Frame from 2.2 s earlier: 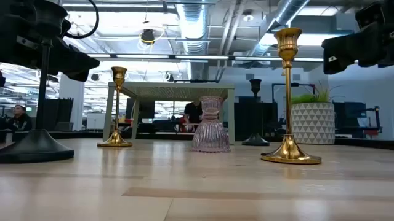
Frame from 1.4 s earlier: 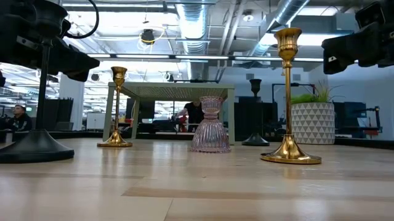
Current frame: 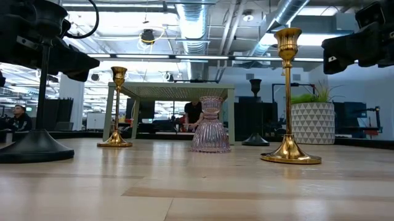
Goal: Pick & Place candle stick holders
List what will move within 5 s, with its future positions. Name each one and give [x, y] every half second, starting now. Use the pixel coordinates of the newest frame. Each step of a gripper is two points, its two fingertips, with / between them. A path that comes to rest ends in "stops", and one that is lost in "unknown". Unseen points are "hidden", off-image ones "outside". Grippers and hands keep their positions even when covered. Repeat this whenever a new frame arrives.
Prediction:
robot's left gripper: [97, 66]/[97, 66] [97, 66]/[97, 66] [97, 66]/[97, 66] [97, 66]/[97, 66] [97, 66]/[97, 66] [97, 64]/[97, 64] [98, 63]/[97, 63] [98, 63]/[97, 63] [98, 60]/[98, 60] [99, 57]/[99, 57] [106, 76]/[106, 76]
robot's right gripper: [322, 46]/[322, 46] [322, 46]/[322, 46] [322, 46]/[322, 46] [322, 46]/[322, 46] [322, 46]/[322, 46] [322, 45]/[322, 45] [322, 44]/[322, 44] [322, 44]/[322, 44] [322, 42]/[322, 42] [322, 41]/[322, 41] [315, 39]/[315, 39]

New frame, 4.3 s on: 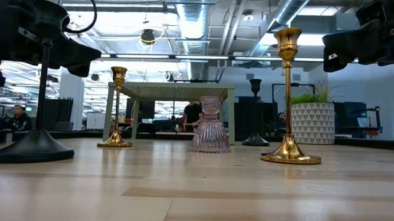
gold candlestick holder: [116, 107] [116, 107] [116, 107] [116, 107] [116, 107] [116, 107] [117, 107] [118, 106] [124, 97] [134, 78] [138, 63]
robot's left gripper: [99, 57]/[98, 57] [104, 62]/[104, 62] [104, 93]/[104, 93] [110, 107]/[110, 107] [111, 112]/[110, 114] [118, 115]/[118, 116] [120, 117]/[121, 117] [121, 116]/[121, 116] [131, 104]/[131, 104] [142, 61]/[142, 61] [140, 45]/[140, 45]
robot's right gripper: [323, 42]/[323, 42] [315, 45]/[315, 45] [312, 40]/[312, 40] [311, 40]/[311, 40] [311, 40]/[311, 40] [311, 40]/[311, 40] [310, 41]/[310, 41] stops

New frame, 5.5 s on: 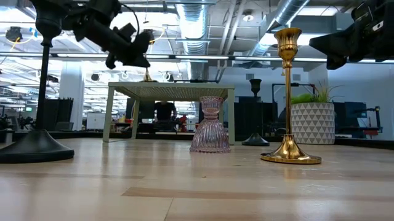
gold candlestick holder: [147, 60] [145, 67] [146, 69] [149, 70] stops
robot's left gripper: [146, 67]/[147, 67] [145, 75]/[145, 75] [145, 77]/[146, 77] [148, 73]/[151, 73] [145, 71]/[151, 70] [137, 59]/[140, 55] [123, 43]/[122, 40] [102, 33]/[102, 33] [92, 16]/[91, 16] [97, 18]/[97, 17] [101, 24]/[101, 24]
robot's right gripper: [309, 43]/[309, 43] [309, 43]/[309, 43] [309, 43]/[309, 43] [309, 43]/[309, 43] [309, 43]/[309, 43] [309, 43]/[309, 43] [309, 42]/[309, 42] [309, 50]/[309, 50] [298, 73]/[298, 73] [281, 83]/[281, 83] [263, 103]/[263, 103]

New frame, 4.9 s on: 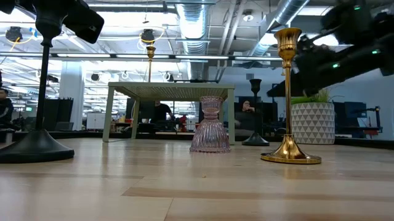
black candlestick holder: [255, 112] [255, 112] [255, 112] [255, 112] [254, 102] [249, 67] [228, 45] [192, 47] [178, 57] [179, 64] [180, 68]
robot's right gripper: [266, 96]/[266, 96] [255, 111]/[259, 110] [250, 116]/[257, 115] [250, 110]/[251, 110] [250, 104]/[250, 104] [257, 77]/[257, 77] [223, 40]/[223, 40] [188, 45]/[188, 45] [175, 55]/[175, 55] [178, 65]/[178, 65] [177, 65]/[177, 65]

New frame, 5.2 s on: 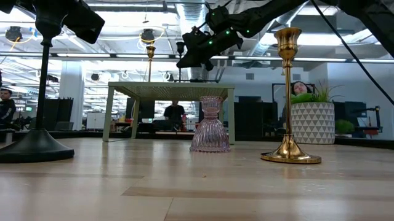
robot's left gripper: [102, 26]/[102, 25] [102, 26]/[102, 25] [102, 26]/[102, 25] [102, 26]/[101, 26] [102, 26]/[101, 26] [102, 26]/[102, 25] [102, 26]/[102, 25] [103, 25]/[102, 25] [103, 25]/[103, 25] [107, 43]/[107, 43] [108, 44]/[108, 44]
robot's right gripper: [178, 66]/[178, 66] [176, 63]/[178, 65] [180, 68]/[182, 69] [192, 55]/[194, 56] [206, 48]/[206, 48] [210, 39]/[210, 39] [215, 39]/[215, 39] [219, 43]/[219, 44] [224, 50]/[224, 50] [241, 70]/[241, 70] [291, 62]/[291, 62]

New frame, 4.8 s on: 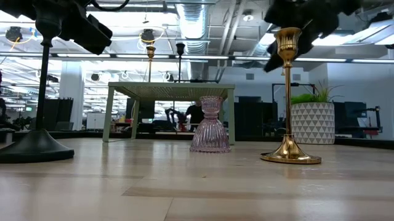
gold candlestick holder: [289, 96] [289, 96] [289, 96] [289, 96] [274, 95] [272, 95] [272, 95] [272, 95] [267, 53] [227, 9] [196, 23]
robot's left gripper: [108, 45]/[108, 45] [110, 42]/[109, 42] [110, 41]/[110, 41] [111, 40]/[110, 40] [111, 40]/[110, 40] [111, 40]/[111, 40] [111, 40]/[111, 40] [111, 40]/[110, 40] [111, 40]/[111, 40] [140, 43]/[136, 40] [170, 45]/[164, 37]
robot's right gripper: [266, 70]/[266, 70] [321, 70]/[321, 70] [304, 102]/[303, 103] [310, 92]/[293, 102] [288, 119]/[276, 124] [270, 110]/[265, 114] [265, 97]/[260, 102] [258, 94]/[256, 96] [253, 54]/[253, 54] [218, 5]/[218, 6] [188, 26]/[188, 26]

